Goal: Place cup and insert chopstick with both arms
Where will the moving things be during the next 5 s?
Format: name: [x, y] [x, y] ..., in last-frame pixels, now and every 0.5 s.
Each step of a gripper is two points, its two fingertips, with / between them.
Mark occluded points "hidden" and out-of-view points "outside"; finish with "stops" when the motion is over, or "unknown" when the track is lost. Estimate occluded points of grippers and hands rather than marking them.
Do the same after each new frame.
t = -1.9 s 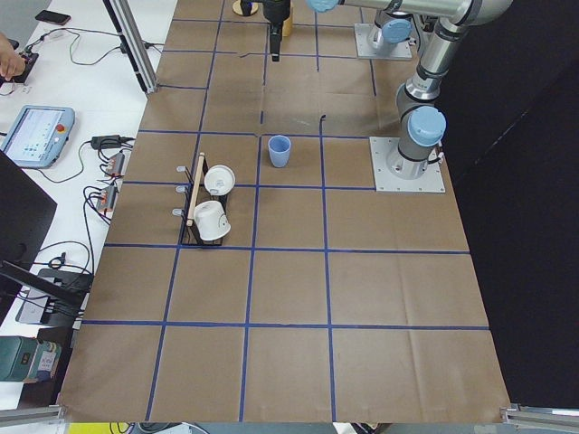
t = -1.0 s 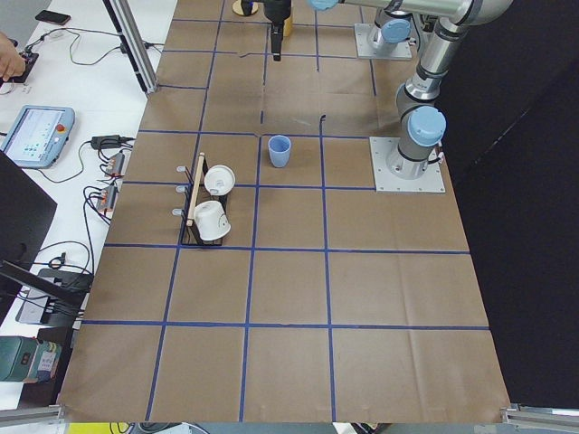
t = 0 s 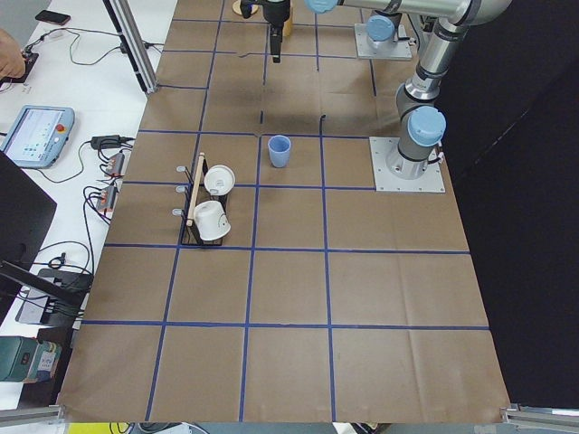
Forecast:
blue cup: [280, 151] [280, 151] [280, 151] [280, 151] [280, 151] [280, 151] [282, 151] [282, 150] [279, 142] [273, 113] [267, 88]
black robot gripper: [276, 62]/[276, 58] [276, 78]/[276, 72] [277, 93]/[277, 88] [278, 110]/[278, 104] [279, 127]/[278, 121] [280, 138]/[280, 132] [282, 140]/[282, 135] [282, 140]/[282, 136] [279, 131]/[279, 128] [273, 101]/[273, 99] [267, 76]/[267, 73]

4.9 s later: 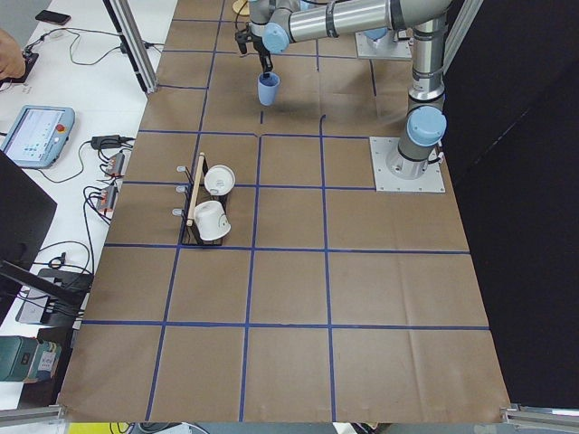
pink chopstick: hidden hidden hidden hidden hidden hidden [262, 40] [266, 47] [269, 59] [268, 69] [268, 75]
black robot gripper: [268, 77]/[268, 74] [266, 73]/[266, 70] [264, 70]/[264, 66] [262, 66]/[262, 61] [258, 55]/[258, 51] [260, 53]/[260, 48] [270, 62]/[270, 58] [275, 66]/[275, 62] stops

